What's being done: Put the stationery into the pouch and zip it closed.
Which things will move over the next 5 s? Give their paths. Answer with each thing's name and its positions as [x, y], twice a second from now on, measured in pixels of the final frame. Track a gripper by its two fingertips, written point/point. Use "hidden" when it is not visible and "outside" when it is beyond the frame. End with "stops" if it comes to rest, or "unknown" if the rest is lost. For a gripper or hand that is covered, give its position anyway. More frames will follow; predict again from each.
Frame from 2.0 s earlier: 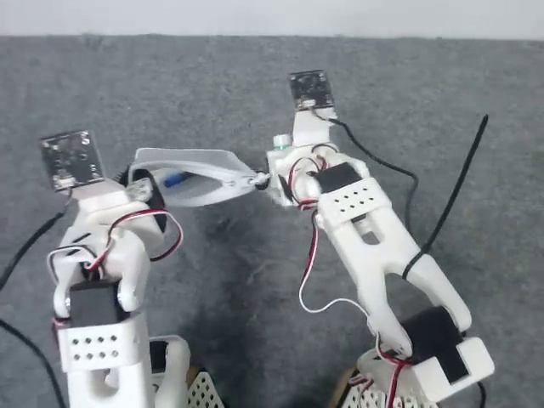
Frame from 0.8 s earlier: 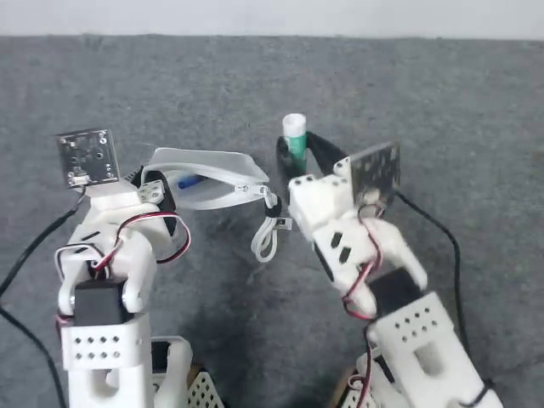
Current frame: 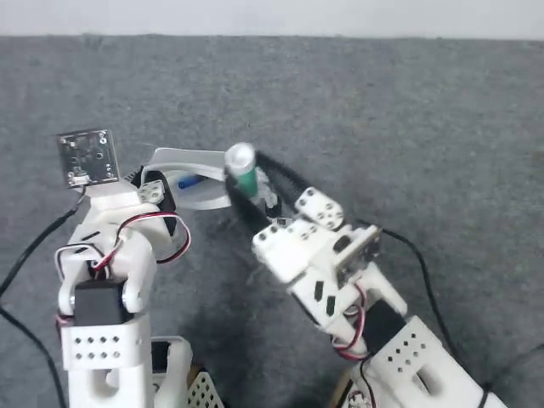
translucent zipper pouch: [204, 178] [204, 178] [204, 178] [204, 178] [204, 178] [204, 177] [196, 173] [196, 175] [194, 174] [183, 174] [180, 173]
green and white glue stick: [244, 172] [217, 172] [209, 172] [207, 171] [209, 175] [211, 178] [218, 188] [211, 192] [201, 179] [191, 173] [188, 172]
blue pen: [196, 179] [196, 179] [195, 180] [194, 182] [193, 180] [192, 178] [184, 175] [184, 176] [184, 176] [174, 177] [171, 178]
left gripper: [143, 166]/[149, 170] [143, 166]/[149, 170] [143, 166]/[149, 170] [143, 167]/[149, 170] [143, 168]/[149, 172] [143, 169]/[149, 173] [139, 170]/[146, 174] [138, 169]/[144, 174] [130, 170]/[138, 172] [115, 175]/[122, 173] [111, 176]/[118, 173]
right gripper: [226, 169]/[254, 151] [198, 170]/[225, 153] [190, 171]/[214, 153] [187, 173]/[207, 152] [190, 178]/[209, 155] [192, 184]/[211, 158] [203, 191]/[226, 160] [210, 206]/[233, 174] [218, 213]/[240, 181] [221, 215]/[245, 182] [229, 203]/[255, 173]

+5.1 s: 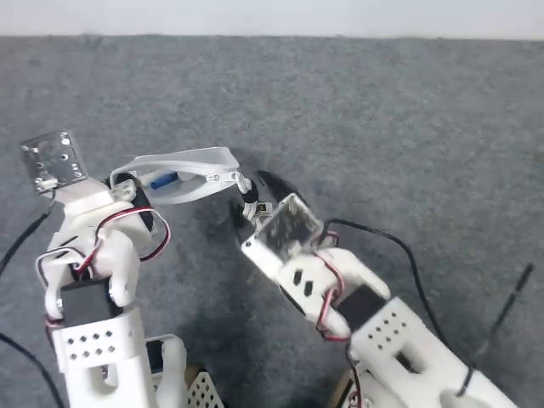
translucent zipper pouch: [180, 173] [180, 173] [179, 178] [179, 183] [180, 178] [208, 170] [257, 166] [270, 166] [284, 166] [297, 167] [305, 177]
green and white glue stick: [188, 172] [188, 172] hidden hidden hidden hidden hidden hidden hidden [273, 173] [276, 181]
blue pen: [171, 178] [171, 178] [167, 181] [162, 184] [158, 173] hidden hidden hidden hidden hidden hidden
pastel orange pen: hidden hidden hidden hidden hidden hidden hidden hidden hidden [293, 171] [301, 180]
left gripper: [110, 176]/[118, 173] [110, 176]/[118, 173] [111, 174]/[118, 174] [111, 173]/[118, 175] [109, 167]/[139, 162] [167, 141]/[205, 155] [237, 142]/[268, 167] [208, 152]/[251, 178] [178, 161]/[234, 189] [167, 174]/[231, 204] [223, 193]/[275, 234]
right gripper: [231, 200]/[257, 171] [232, 191]/[258, 167] [234, 206]/[254, 189] [237, 221]/[250, 211] [218, 248]/[224, 241] [213, 264]/[217, 257] [209, 272]/[223, 254] [226, 246]/[241, 229] [242, 220]/[260, 204] [261, 203]/[278, 188] [280, 220]/[292, 203]

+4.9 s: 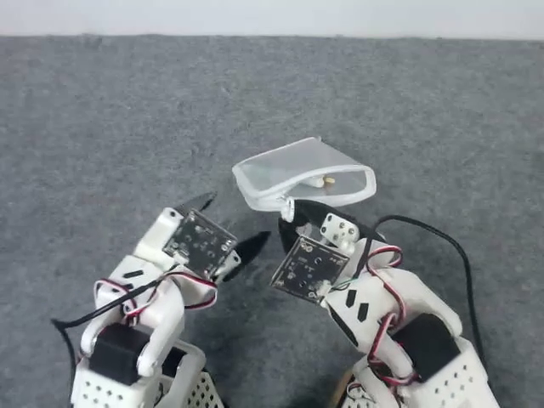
translucent zipper pouch: [303, 174] [309, 189] [307, 194] [300, 176] [294, 173] [289, 169] [285, 164] [282, 160] [314, 156] [287, 157] [270, 160]
green and white glue stick: [275, 178] [279, 191] [280, 202] hidden hidden hidden hidden hidden [296, 190] hidden hidden
blue pen: hidden hidden hidden hidden hidden hidden hidden hidden [299, 161] hidden [266, 143]
pastel orange pen: [300, 178] [306, 188] [305, 195] [302, 177] hidden hidden hidden hidden [306, 162] hidden hidden
left gripper: [217, 192]/[271, 231] [246, 196]/[289, 243] [265, 201]/[284, 243] [263, 200]/[273, 217] [259, 198]/[273, 208] [259, 195]/[271, 204] [258, 192]/[269, 201] [257, 190]/[268, 196] [263, 199]/[266, 202] [244, 196]/[278, 214] [238, 189]/[284, 213]
right gripper: [280, 218]/[292, 201] [283, 232]/[296, 213] [278, 237]/[290, 218] [275, 216]/[290, 197] [286, 184]/[301, 163] [293, 163]/[310, 143] [300, 141]/[319, 124] [303, 123]/[323, 105] [368, 92]/[388, 82] [312, 128]/[330, 114] [282, 148]/[298, 133]

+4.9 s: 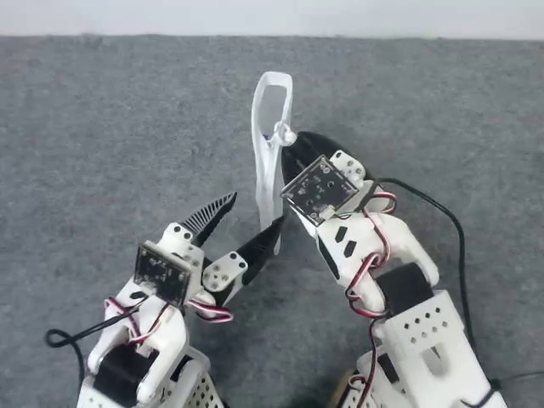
translucent zipper pouch: [271, 159] [267, 163] [268, 168] [271, 167] [275, 165] [273, 168] [271, 172] [268, 173] [264, 173] stops
left gripper: [237, 191]/[284, 215] [242, 180]/[285, 207] [228, 169]/[269, 186] [233, 173]/[265, 192] [238, 177]/[261, 198] [237, 183]/[254, 193] [235, 189]/[252, 193] [235, 190]/[250, 194] [234, 188]/[249, 192] stops
right gripper: [283, 147]/[299, 132] [277, 153]/[293, 138] [271, 190]/[286, 174] [267, 201]/[281, 184] [263, 212]/[276, 194] [262, 201]/[276, 184] [261, 177]/[277, 162] [263, 147]/[280, 133] [266, 116]/[283, 103] [271, 90]/[287, 80] [276, 65]/[292, 58]

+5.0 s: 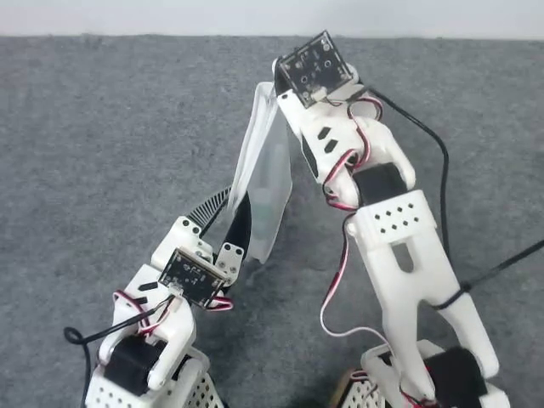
translucent zipper pouch: [262, 173] [269, 176] [269, 176] [264, 174] [241, 180] [213, 189] [184, 198] stops
green and white glue stick: [263, 200] [266, 201] [266, 201] [263, 204] [245, 210] [225, 217] [204, 224] stops
pastel orange pen: [275, 183] [278, 184] [278, 184] [274, 184] [255, 188] [233, 193] [210, 198] stops
left gripper: [234, 186]/[247, 190] [237, 189]/[251, 194] [237, 190]/[250, 195] [227, 190]/[243, 193] [198, 184]/[222, 183] [163, 176]/[198, 171] [128, 168]/[174, 158] [131, 168]/[139, 167] [139, 167]/[144, 167] stops
right gripper: [276, 65]/[292, 58] [307, 44]/[321, 40] [309, 48]/[324, 43] [295, 84]/[308, 75] [289, 118]/[301, 108] [285, 151]/[296, 140] [280, 184]/[292, 173] [292, 173]/[300, 166] [326, 155]/[332, 153] [337, 162]/[343, 161] [366, 159]/[372, 159]

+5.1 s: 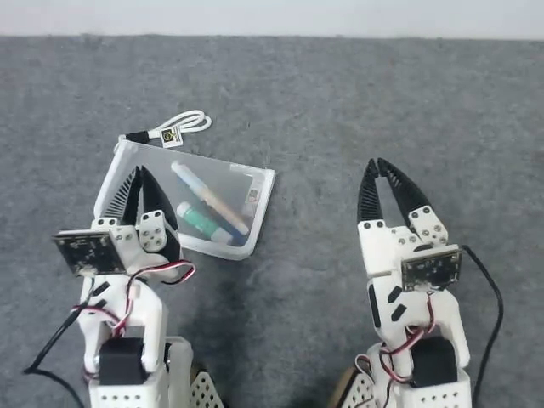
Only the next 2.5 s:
left gripper: [138, 166]/[142, 166] [160, 163]/[165, 163] [178, 180]/[183, 180] [183, 210]/[187, 210] [185, 240]/[190, 240] [185, 240]/[190, 240]
right gripper: [372, 158]/[378, 158] [384, 170]/[390, 170] [387, 199]/[392, 199] [380, 248]/[386, 248] [378, 276]/[384, 276] [378, 277]/[384, 276]

